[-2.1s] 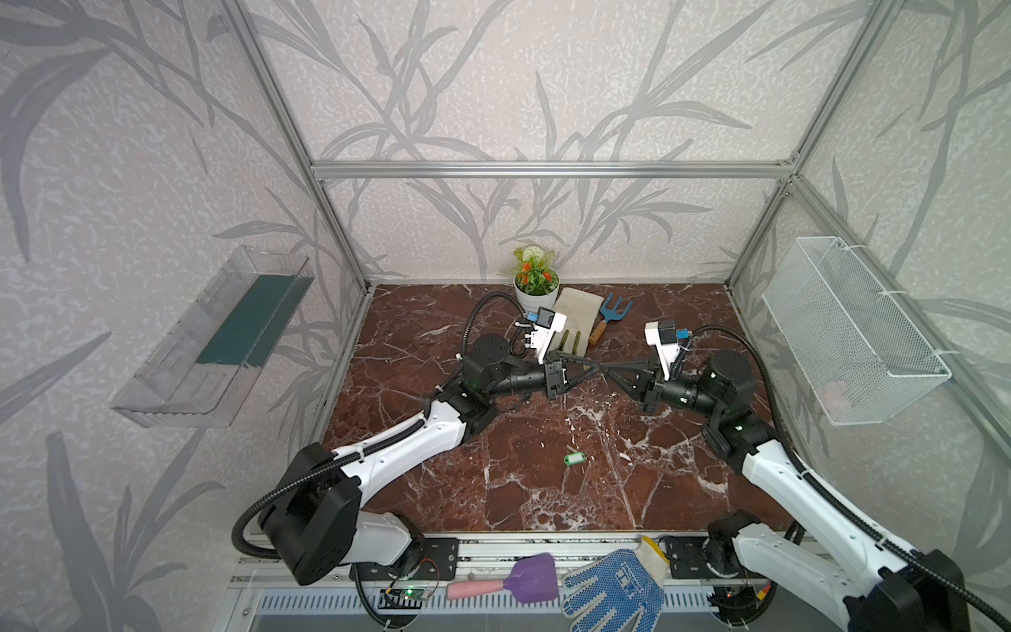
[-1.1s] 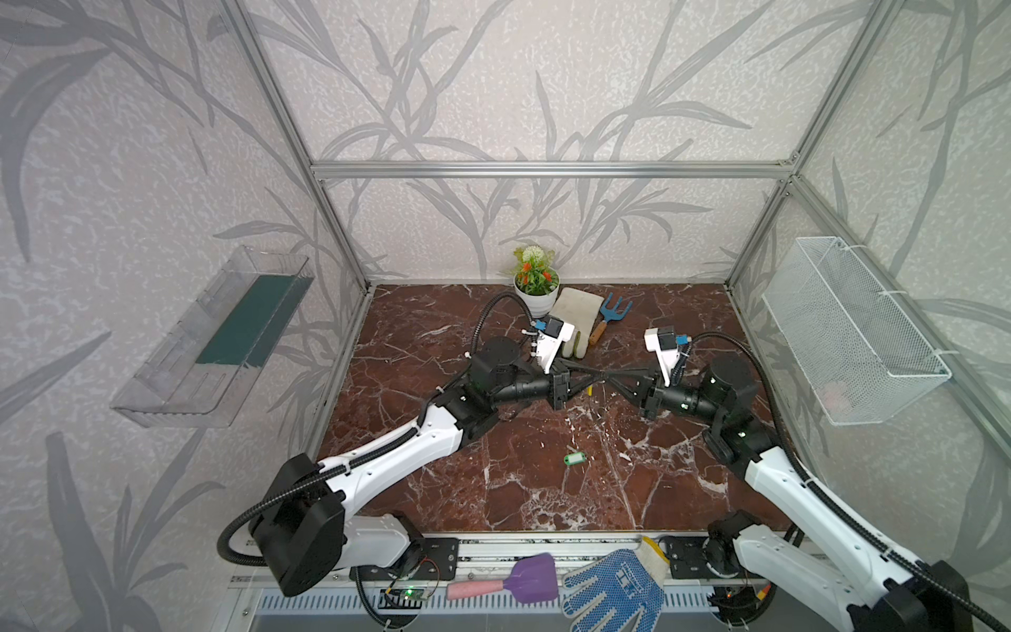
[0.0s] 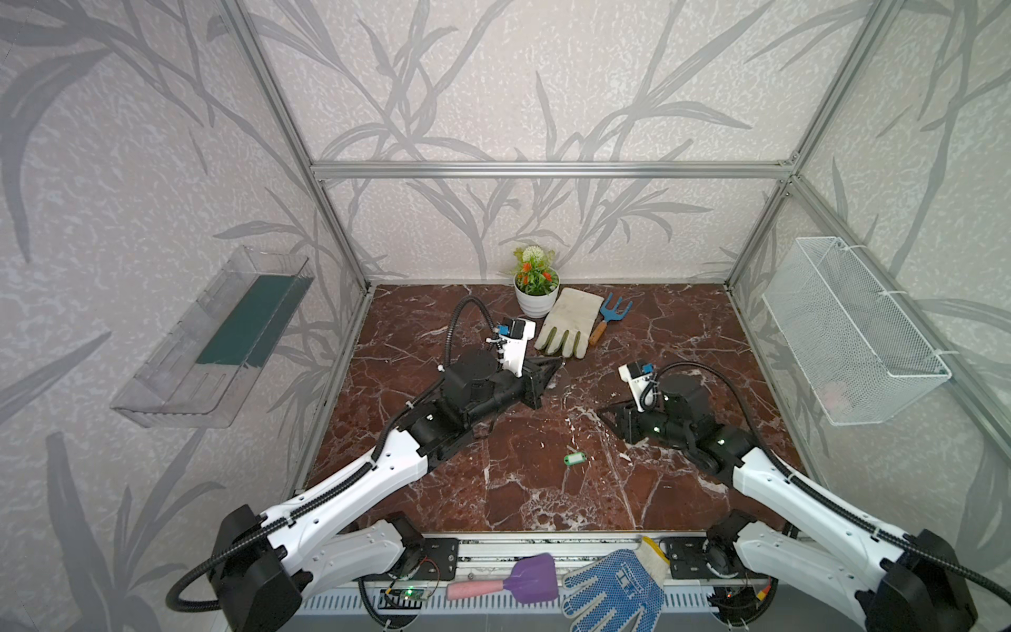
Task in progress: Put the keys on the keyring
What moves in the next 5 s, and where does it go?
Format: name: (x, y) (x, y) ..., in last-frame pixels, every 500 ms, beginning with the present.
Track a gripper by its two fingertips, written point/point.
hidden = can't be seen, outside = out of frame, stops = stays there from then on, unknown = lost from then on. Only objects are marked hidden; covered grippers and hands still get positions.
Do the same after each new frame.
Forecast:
key with green tag: (577, 458) (577, 458) (577, 458) (577, 457) hidden hidden hidden (613, 449) hidden (608, 442) hidden
left gripper: (562, 359)/(562, 362) (557, 360)/(557, 363) (553, 361)/(553, 364) (554, 363)/(554, 366) (551, 368)/(551, 371) (545, 373)/(545, 376) stops
right gripper: (599, 408)/(596, 414) (594, 434)/(591, 442) (589, 452)/(586, 460) (588, 452)/(587, 456) (603, 449)/(602, 454) (609, 438)/(609, 443) (609, 439)/(607, 443) (609, 440)/(605, 444) stops

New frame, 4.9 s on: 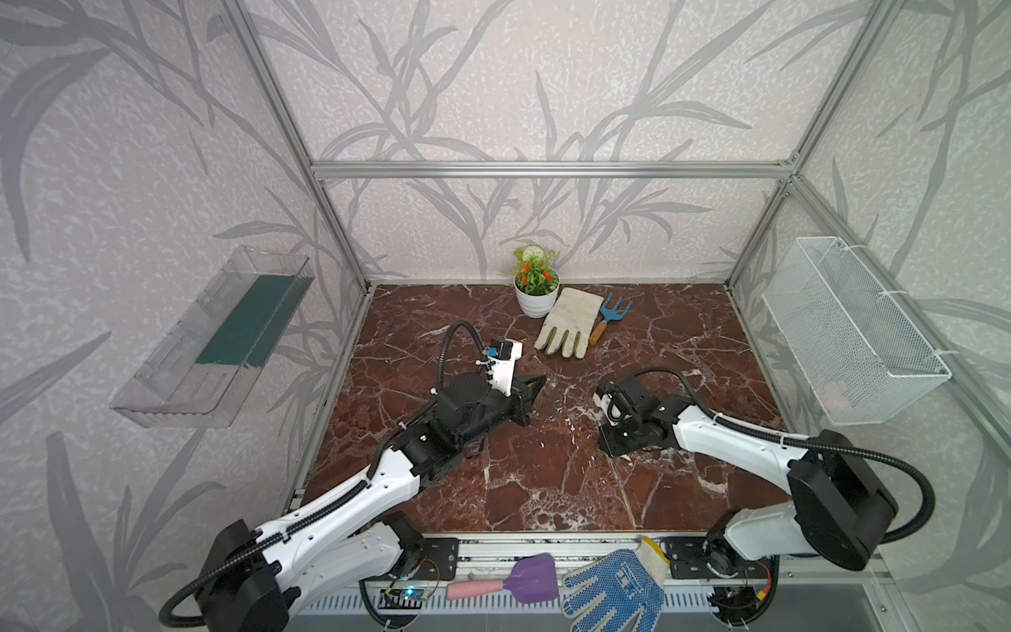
key with green tag: hidden hidden hidden (597, 439) hidden (607, 473) (601, 470) (595, 465) (590, 461) stops
right gripper: (602, 442)/(600, 447) (600, 442)/(599, 447) (602, 439)/(600, 444) (603, 435)/(601, 439) (607, 450)/(605, 454) (613, 465)/(610, 470) (604, 462)/(601, 463) (600, 458)/(596, 459) (597, 455)/(591, 455) (596, 452)/(590, 453) (593, 448)/(587, 448)

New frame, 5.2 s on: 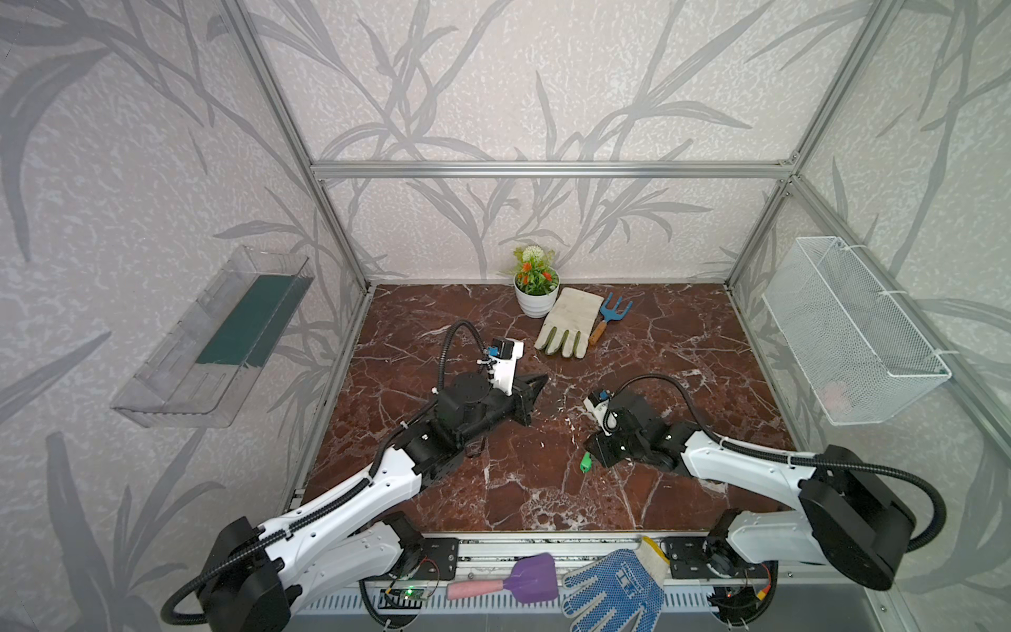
right gripper: (591, 447)/(584, 446) (593, 452)/(588, 452) (596, 453)/(591, 453) (600, 454)/(595, 454) (606, 457)/(598, 458) (607, 456)/(598, 456) (607, 460)/(598, 457) stops

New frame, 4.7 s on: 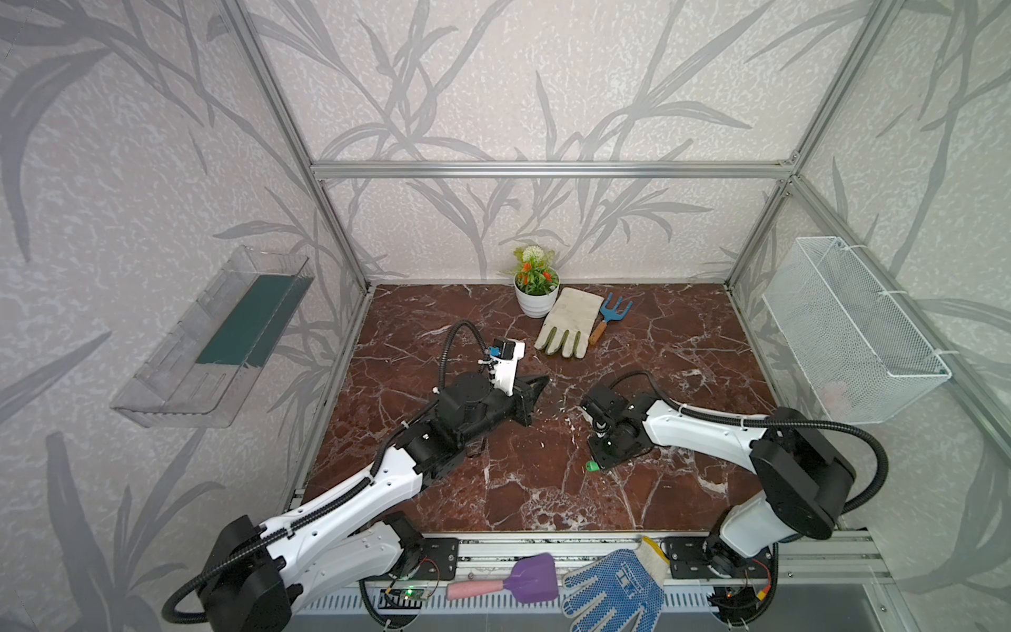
key with green tag: (594, 466) (595, 465) (596, 465) (594, 455) hidden hidden hidden (596, 414) (597, 404) (591, 406) (586, 406)
left gripper: (550, 376)/(550, 379) (550, 376)/(550, 379) (550, 376)/(550, 379) (550, 376)/(550, 379) (554, 379)/(554, 382) (565, 378)/(565, 381) (574, 380)/(574, 383) (580, 387)/(580, 390) (575, 387)/(575, 390) (578, 392)/(578, 395) (580, 397)/(580, 400)
right gripper: (602, 465)/(599, 461) (602, 465)/(599, 461) (602, 465)/(599, 461) (602, 455)/(599, 452) (616, 434)/(613, 430) (615, 418)/(613, 415) (611, 409)/(610, 406) (604, 409)/(602, 406) (603, 403)/(602, 400) (597, 403)/(595, 400) (589, 403)/(588, 400)

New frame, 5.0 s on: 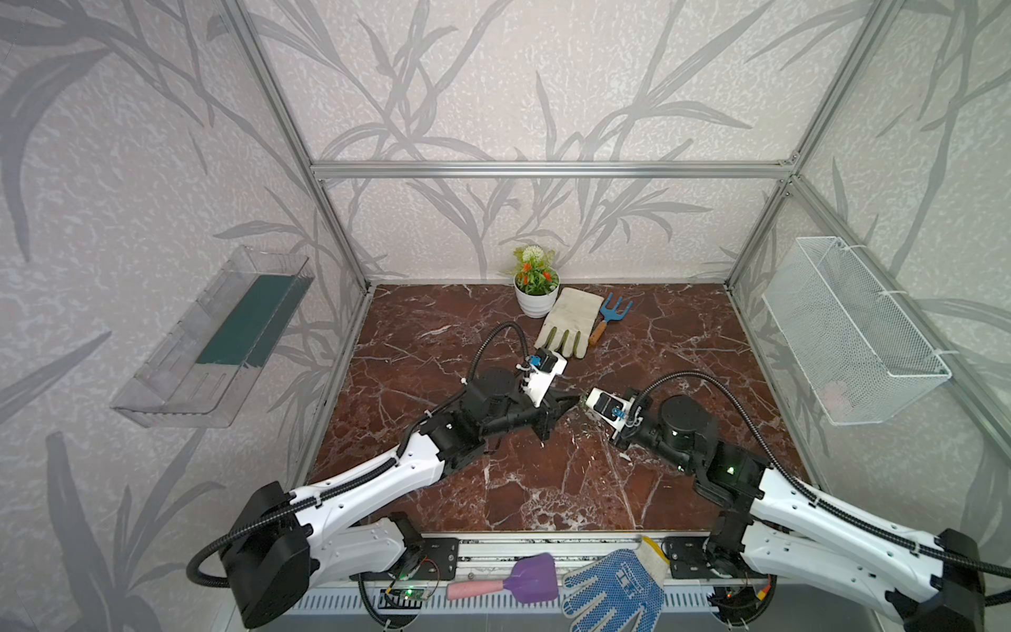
key with green tag: (586, 406) (584, 406) (584, 406) (583, 406) (577, 401) (571, 385) (577, 389) (576, 391) (576, 390) (582, 394) (585, 404)
keyring with yellow-tagged key: hidden hidden hidden hidden hidden (561, 367) (570, 374) (570, 371) (571, 377) (572, 387) (570, 396)
left gripper: (580, 397)/(580, 400) (580, 397)/(580, 400) (580, 395)/(580, 398) (578, 395)/(578, 398) (577, 384)/(577, 387) (570, 370)/(571, 373) (573, 371)/(575, 374) (572, 372)/(573, 375) (573, 373)/(573, 376) (572, 375)/(572, 378) (570, 382)/(570, 385)
right gripper: (589, 403)/(588, 400) (586, 403)/(584, 400) (586, 403)/(584, 400) (586, 404)/(586, 398) (588, 406)/(596, 400) (584, 396)/(593, 389) (578, 382)/(583, 376) (574, 380)/(577, 375) (574, 378)/(574, 374) (581, 382)/(582, 379) (583, 393)/(585, 390)

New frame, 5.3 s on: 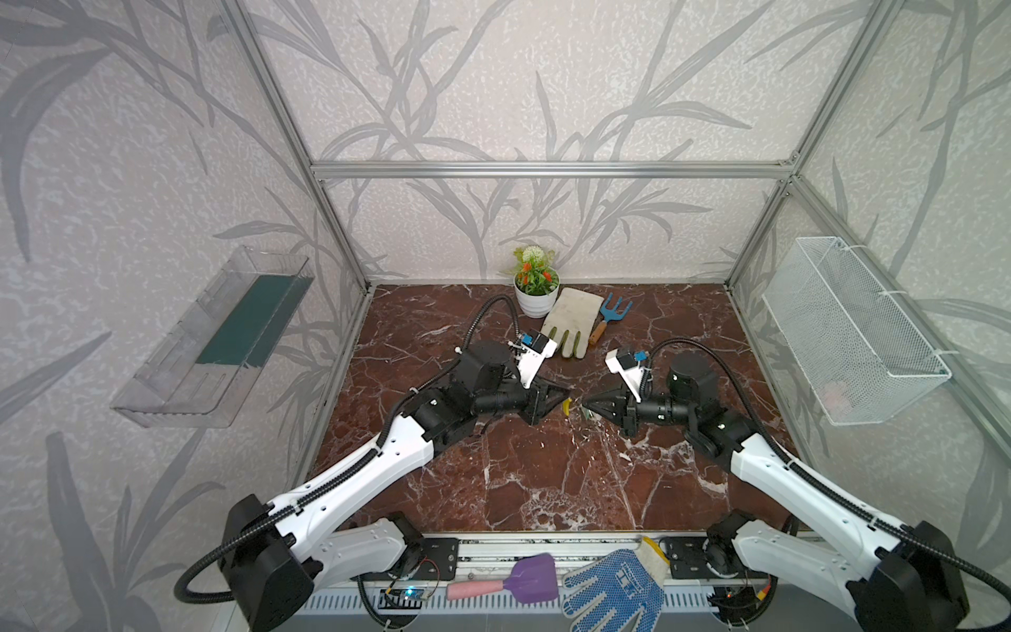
key with green tag: (583, 412) (578, 415) (576, 418) (578, 420) hidden hidden (584, 390) (588, 388) (590, 392) (591, 395) hidden
keyring with yellow-tagged key: (567, 404) (561, 412) (559, 417) (561, 417) hidden hidden (567, 384) (574, 385) (582, 388) (584, 390) hidden
left gripper: (570, 390)/(570, 393) (570, 396)/(570, 399) (572, 400)/(572, 404) (575, 403)/(575, 406) (577, 403)/(577, 406) (577, 393)/(577, 396) (580, 380)/(580, 383) (585, 378)/(585, 381) stops
right gripper: (580, 403)/(581, 400) (579, 405)/(579, 402) (578, 407)/(578, 404) (577, 410)/(577, 407) (577, 410)/(578, 406) (582, 410)/(587, 402) (588, 406)/(597, 396) stops

